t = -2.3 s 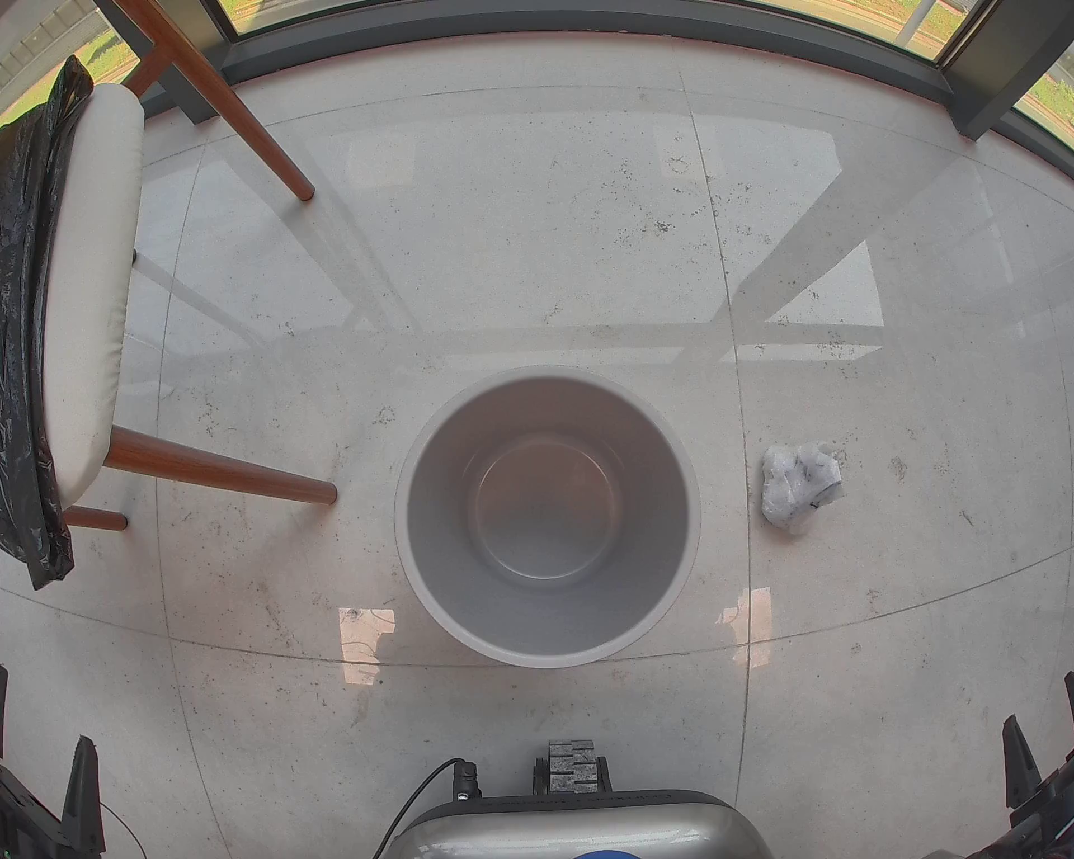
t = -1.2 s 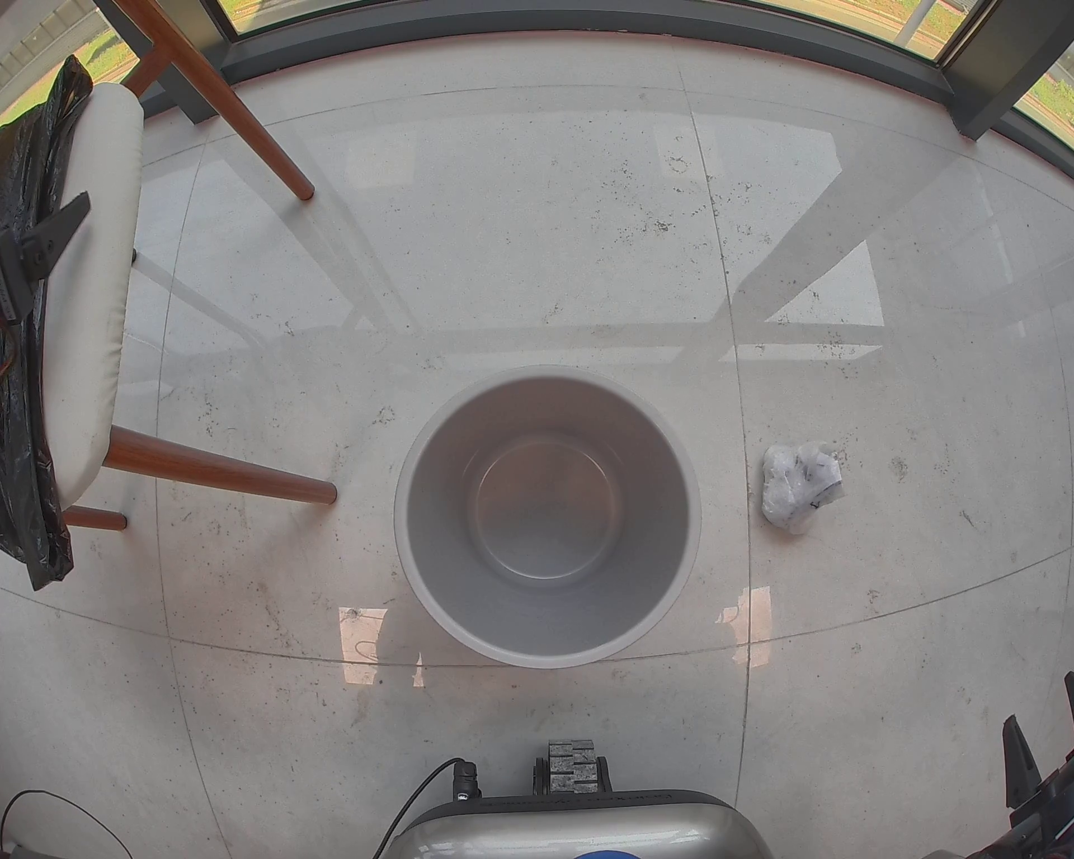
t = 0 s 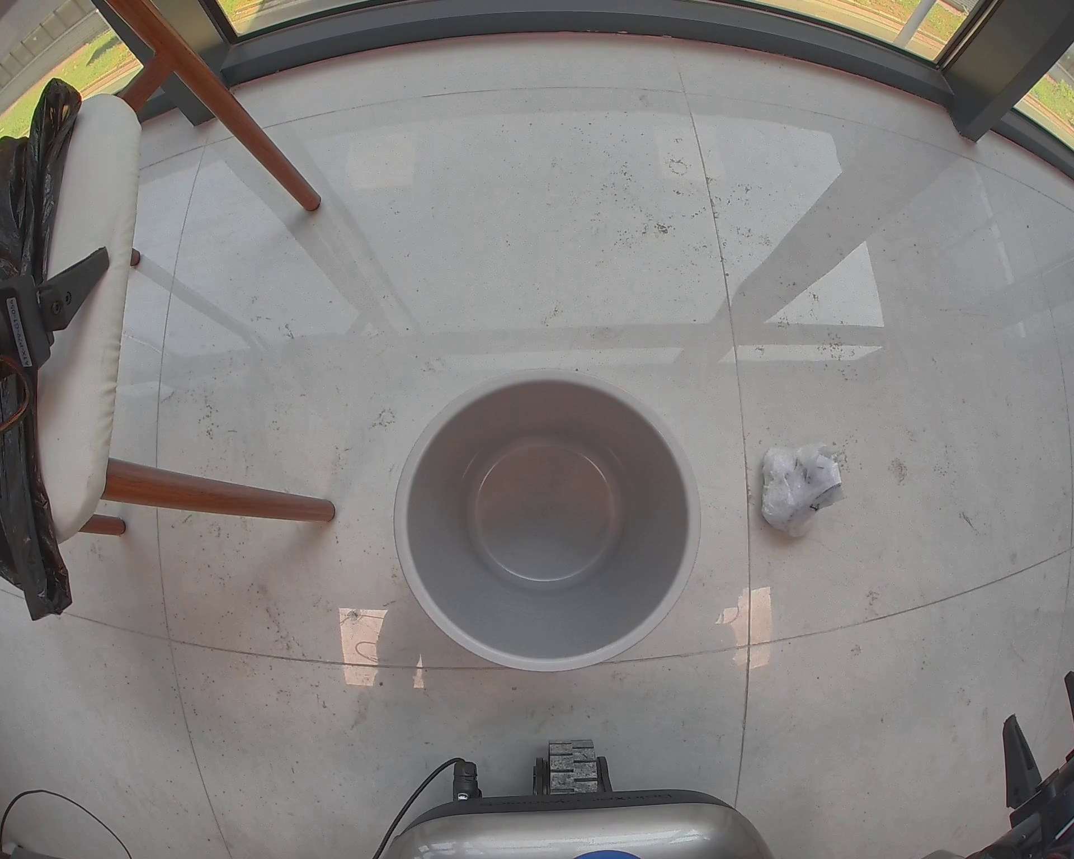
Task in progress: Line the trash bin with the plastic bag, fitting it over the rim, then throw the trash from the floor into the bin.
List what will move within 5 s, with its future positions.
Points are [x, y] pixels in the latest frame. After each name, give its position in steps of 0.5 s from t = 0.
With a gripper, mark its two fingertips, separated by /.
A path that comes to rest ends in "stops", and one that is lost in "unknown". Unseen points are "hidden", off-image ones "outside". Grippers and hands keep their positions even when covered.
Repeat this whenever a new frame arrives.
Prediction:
black plastic bag: [24, 342] [24, 342] [31, 325] [40, 319] [70, 351] [121, 369] [235, 336] [562, 495] [622, 532] [629, 533] [561, 478]
robot's left gripper: [26, 299]/[103, 282] [18, 284]/[91, 259] [42, 261]/[46, 259] [45, 252]/[48, 250] [93, 249]/[96, 247] [114, 434]/[113, 436] [190, 557]/[183, 567] [498, 802]/[495, 818] [658, 653]/[665, 660] [686, 598]/[694, 604] [530, 389]/[536, 394]
robot's right gripper: [1010, 721]/[1067, 680] [1010, 721]/[1067, 680] [1010, 721]/[1067, 680] [1010, 721]/[1067, 680] [1009, 722]/[1067, 681] [1010, 721]/[1067, 681] [1012, 719]/[1068, 680] [1010, 721]/[1067, 680] [1033, 697]/outside outside [975, 186]/[975, 262]

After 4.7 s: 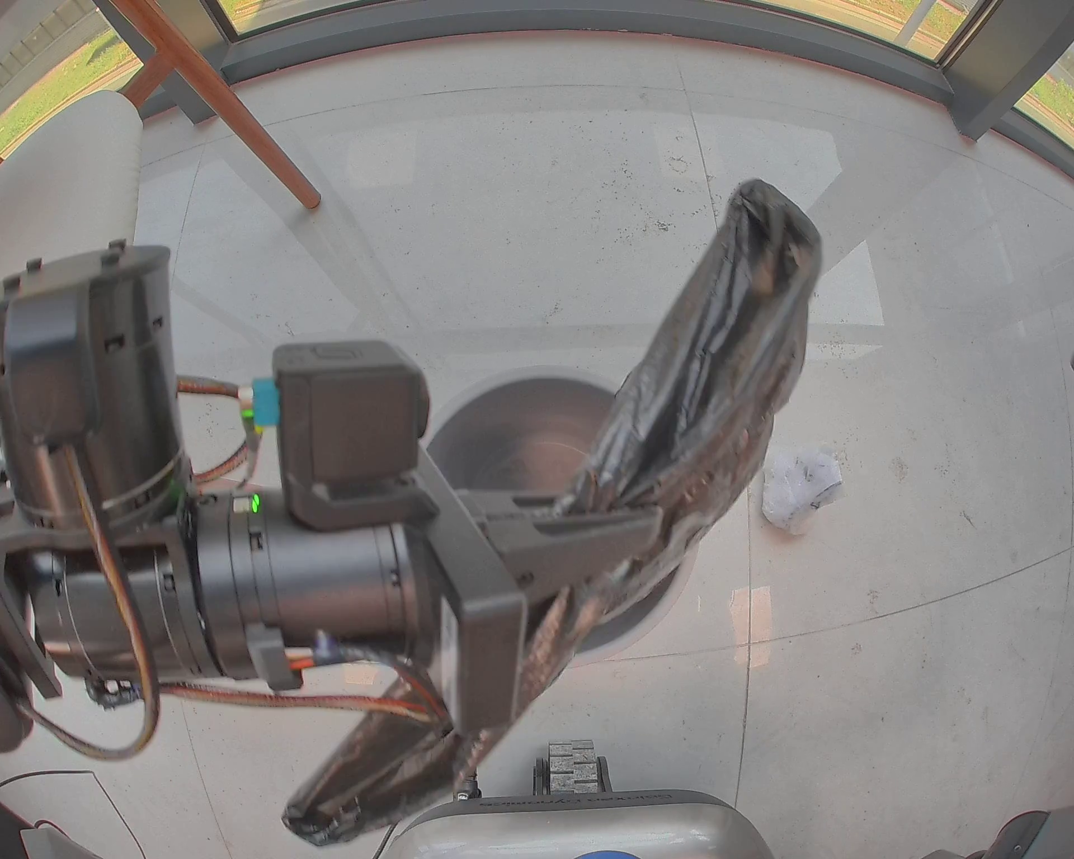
black plastic bag: [601, 512] [534, 456] [547, 485] [551, 495] [547, 495] [549, 497] [560, 503] [559, 517] [562, 546] [562, 579] [567, 574]
robot's left gripper: [641, 512]/[648, 518] [521, 391]/[528, 396] [584, 494]/[591, 501] [583, 502]/[590, 509] [574, 499]/[581, 506] [558, 482]/[565, 489] [579, 503]/[587, 510] [575, 548]/[582, 555] [582, 589]/[588, 595] [606, 620]/[611, 626] [563, 569]/[674, 670]
robot's right gripper: outside [887, 207]/[907, 280] [719, 293]/[787, 348] [680, 382]/[768, 411] [650, 360]/[746, 395] [632, 415]/[734, 436] [674, 434]/[679, 434] [675, 439]/[680, 440] [679, 508]/[684, 508] [687, 518]/[692, 518] [691, 540]/[696, 539]

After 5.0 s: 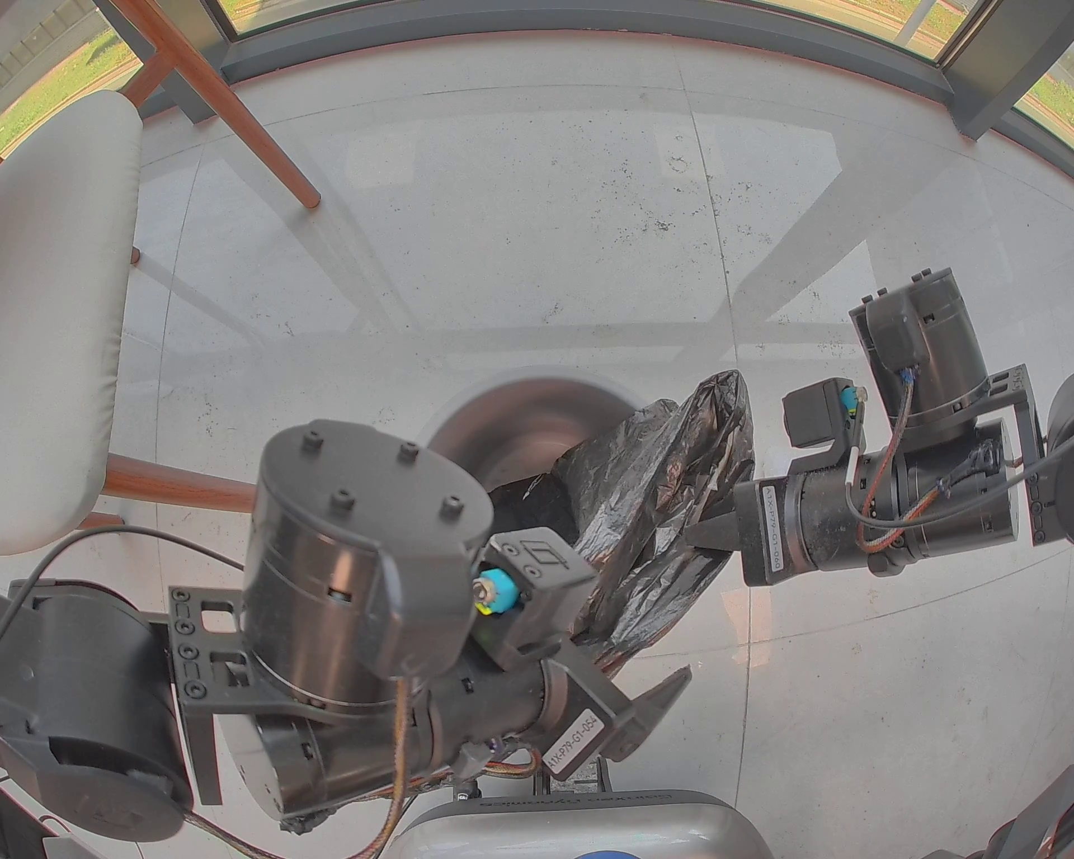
black plastic bag: [567, 574] [591, 562] [593, 565] [598, 565] [592, 537] [595, 515] [597, 516] [596, 522] [596, 523] [605, 521] [602, 493]
robot's left gripper: [563, 569]/[674, 670] [529, 546]/[647, 643] [513, 537]/[624, 613] [575, 579]/[581, 583] [510, 427]/[516, 429] [416, 303]/[421, 304] [403, 382]/[429, 387] [400, 419]/[504, 455] [462, 456]/[566, 501] [503, 502]/[540, 520] [514, 451]/[519, 453]
robot's right gripper: [691, 540]/[696, 539] [693, 541]/[698, 540] [694, 537]/[699, 537] [700, 539]/[704, 538] [732, 508]/[736, 507] [760, 469]/[763, 468] [743, 455]/[746, 454] [743, 482]/[746, 481] [743, 482]/[746, 481] [743, 481]/[746, 479] [747, 447]/[751, 446]

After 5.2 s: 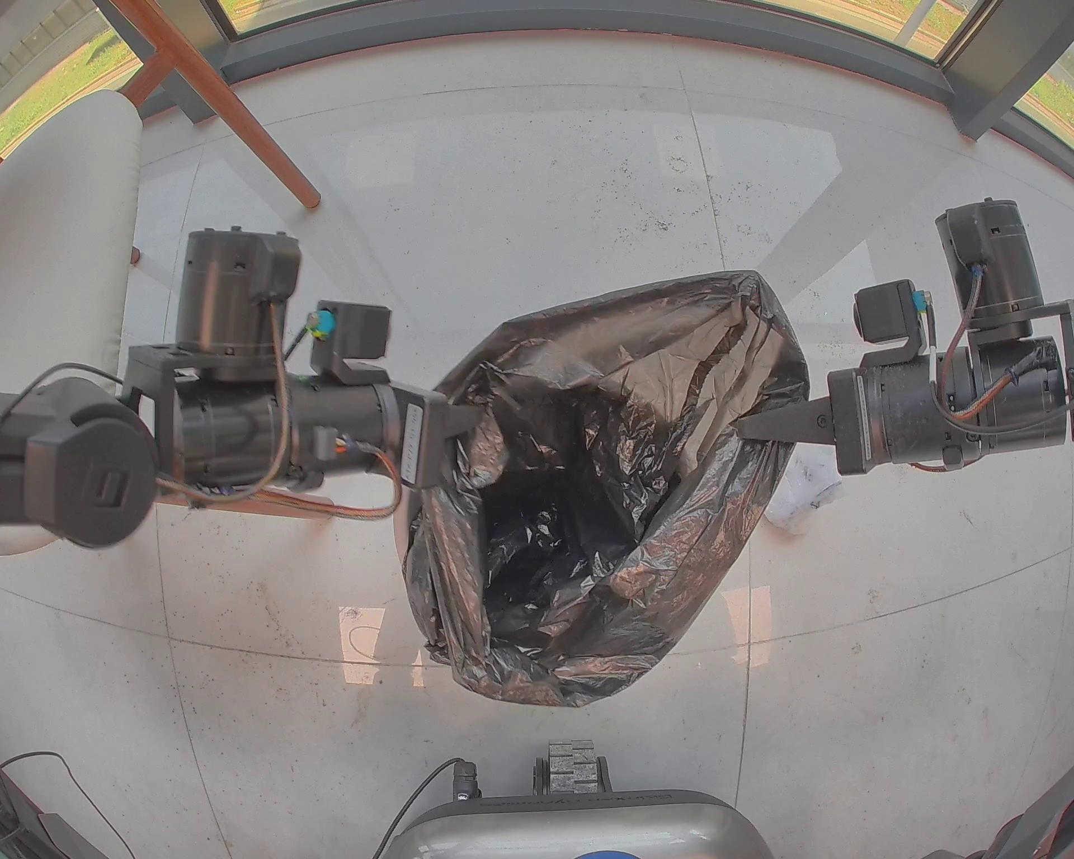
black plastic bag: [597, 475] [567, 480] [569, 528] [564, 488] [561, 466] [555, 481] [552, 510] [557, 514] [559, 509] [559, 503] [558, 476]
gray round trash bin: [547, 517] [547, 517] [547, 517] [547, 517] [547, 517] [547, 517] [547, 517] [547, 517] [547, 517] [547, 515] [547, 489]
robot's left gripper: [471, 413]/[476, 415] [399, 364]/[404, 365] [396, 421]/[401, 422] [406, 353]/[411, 354] [413, 373]/[418, 373] [401, 395]/[405, 396] [394, 437]/[399, 438] [389, 457]/[393, 459] [393, 452]/[398, 455] [335, 406]/[428, 448] [307, 391]/[405, 429]
robot's right gripper: [744, 433]/[747, 433] [756, 438]/[759, 437] [757, 491]/[759, 490] [732, 445]/[735, 445] [714, 421]/[717, 421] [707, 443]/[710, 442] [721, 483]/[723, 483] [729, 487]/[732, 486] [730, 495]/[786, 481] [786, 549]/[835, 524] [809, 577]/[854, 546]

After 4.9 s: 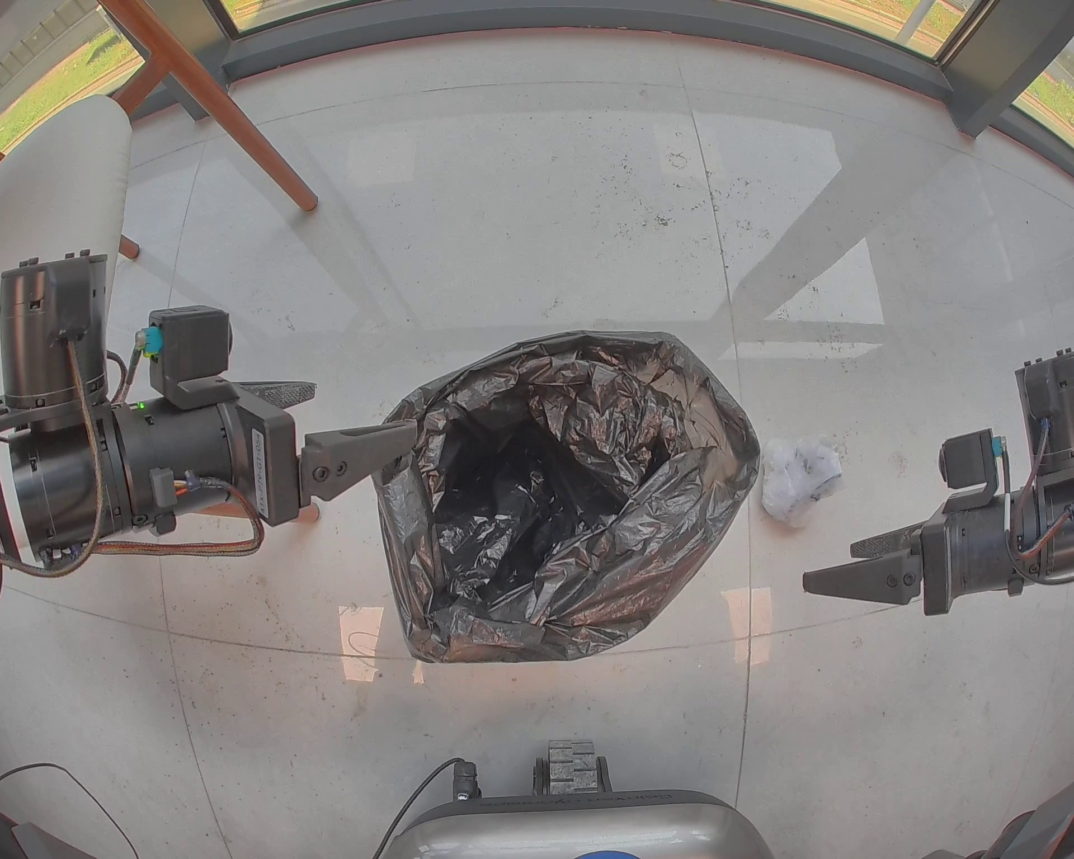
black plastic bag: [559, 495] [555, 416] [554, 383] [554, 381] [554, 380] [557, 378] [542, 383] [515, 389] [522, 388] [529, 386] [531, 388]
gray round trash bin: [547, 508] [545, 430] [544, 399] [544, 399] [544, 399] [544, 399] [547, 399] [539, 399] stops
white chair with wooden legs: [79, 302] [91, 235] [97, 210] stops
robot's left gripper: [308, 392]/[407, 430] [342, 404]/[447, 427] [328, 512]/[452, 518] [397, 510]/[526, 507] [395, 500]/[518, 493] [438, 496]/[477, 494] [415, 524]/[422, 524] [411, 551]/[417, 551] [443, 545]/[449, 545] [448, 536]/[454, 536] [448, 533]/[454, 533]
robot's right gripper: [809, 587]/[854, 555] [809, 557]/[854, 530] [808, 557]/[854, 530] [806, 559]/[852, 532] [805, 560]/[851, 533] [805, 561]/[851, 533] [804, 562]/[850, 534] [785, 547]/[833, 521] [651, 430]/[728, 444] [570, 441]/[663, 451] [587, 437]/[621, 441]

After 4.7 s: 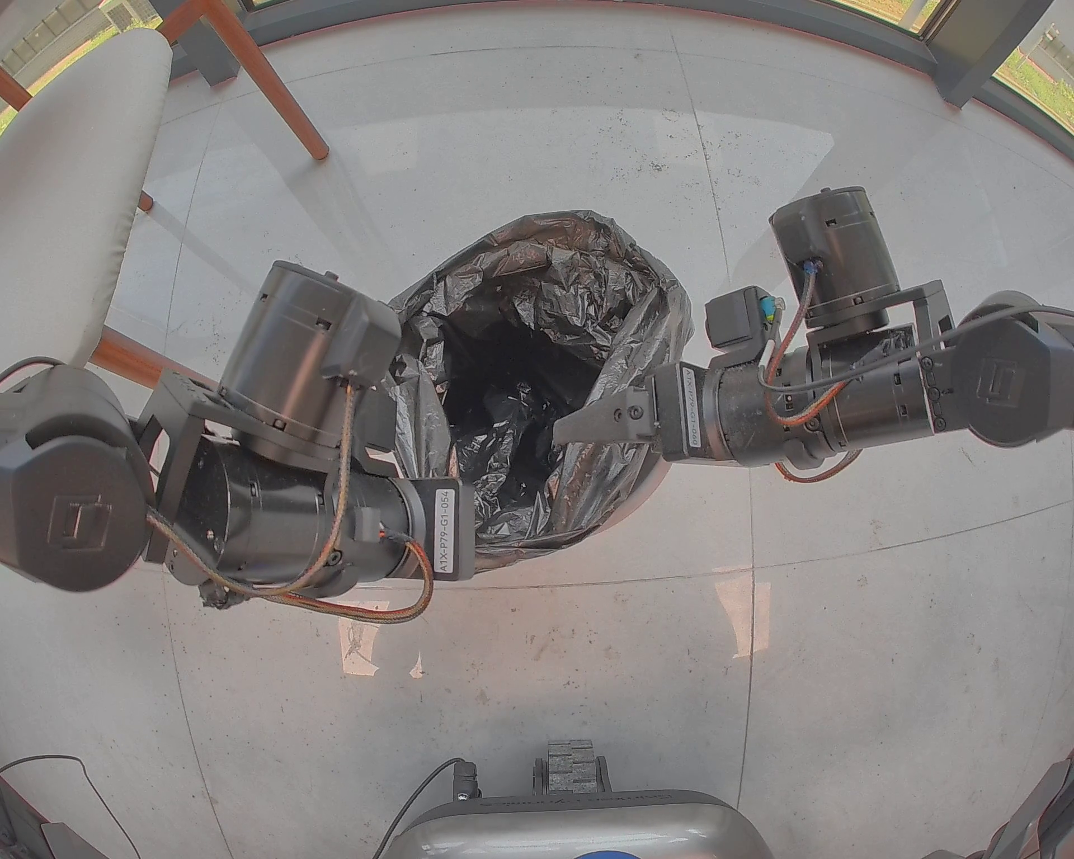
black plastic bag: [530, 386] [532, 390] [535, 395] [542, 406] [549, 417] [548, 417] [544, 413] [541, 410] stops
robot's left gripper: [449, 532]/[455, 532] [447, 534]/[453, 534] [434, 532]/[440, 532] [445, 549]/[451, 550] [458, 551]/[464, 551] [455, 552]/[462, 553] [342, 517]/[463, 513] [340, 451]/[458, 430] stops
robot's right gripper: [560, 439]/[653, 448] [608, 452]/[613, 452] [643, 468]/[647, 468] [667, 507]/[671, 507] [693, 523]/[697, 522] [681, 517]/[759, 501] [756, 509]/[826, 499] [768, 470]/[837, 465] [653, 433]/[739, 437] [622, 443]/[692, 443] [661, 440]/[665, 440]

